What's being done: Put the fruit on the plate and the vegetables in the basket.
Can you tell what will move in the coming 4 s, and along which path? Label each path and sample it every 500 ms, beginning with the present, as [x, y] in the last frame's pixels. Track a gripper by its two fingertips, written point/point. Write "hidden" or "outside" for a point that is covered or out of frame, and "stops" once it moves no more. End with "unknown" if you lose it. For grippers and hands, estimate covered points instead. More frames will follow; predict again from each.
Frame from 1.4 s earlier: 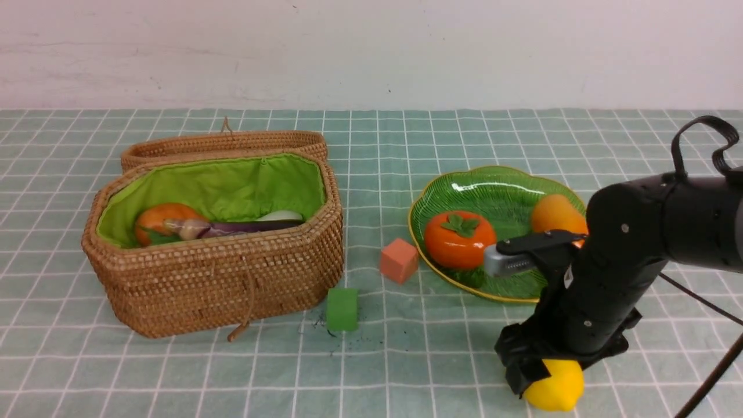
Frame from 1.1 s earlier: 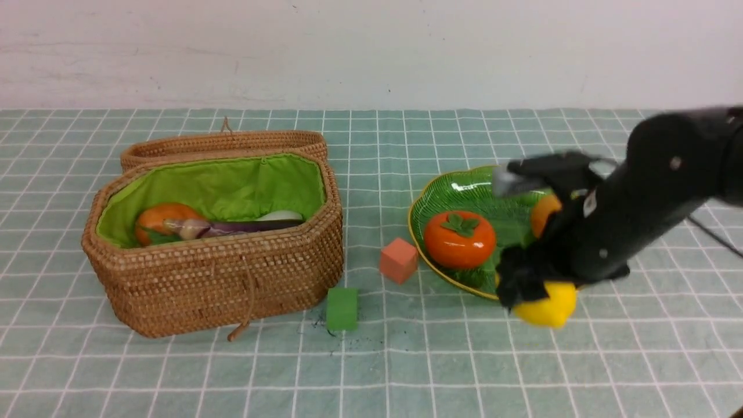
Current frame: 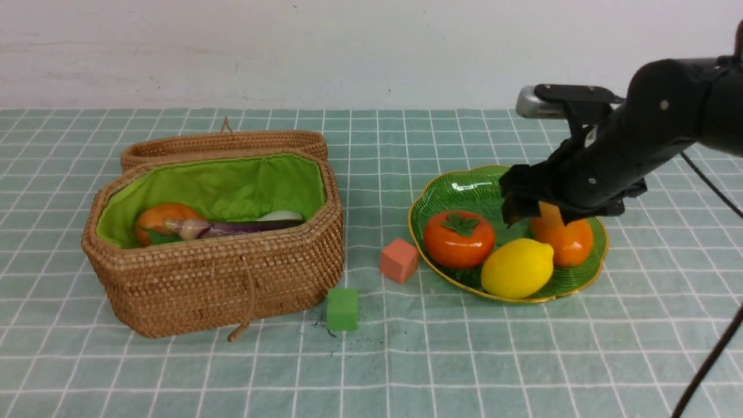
robot's right gripper: [504, 216]/[555, 214] [669, 204]/[684, 203] outside outside outside outside stops

